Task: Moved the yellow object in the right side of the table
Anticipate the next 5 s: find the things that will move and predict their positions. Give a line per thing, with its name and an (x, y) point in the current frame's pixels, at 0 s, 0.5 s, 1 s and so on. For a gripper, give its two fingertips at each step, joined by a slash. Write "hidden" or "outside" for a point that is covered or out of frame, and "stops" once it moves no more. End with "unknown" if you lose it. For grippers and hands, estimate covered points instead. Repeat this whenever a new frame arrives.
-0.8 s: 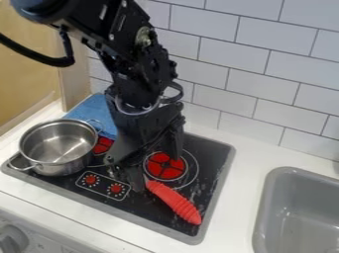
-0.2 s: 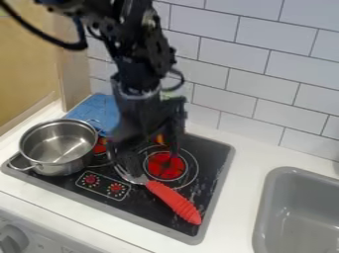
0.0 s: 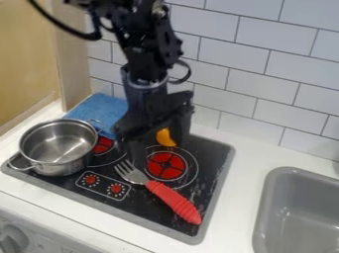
yellow toy pineapple with green top: (169, 130) (169, 130) (169, 130) (169, 130) (169, 130) (176, 130) (190, 128) (224, 140) (247, 163) (247, 191) (243, 198)
black robot gripper: (141, 166)/(181, 145) (155, 139)/(194, 127) (156, 133)/(195, 124) (153, 129)/(191, 124) (156, 126)/(187, 123) (165, 126)/(191, 122) (179, 122)/(206, 119) (212, 134)/(241, 130) (234, 156)/(266, 154) (234, 184)/(266, 182) (225, 196)/(263, 195)

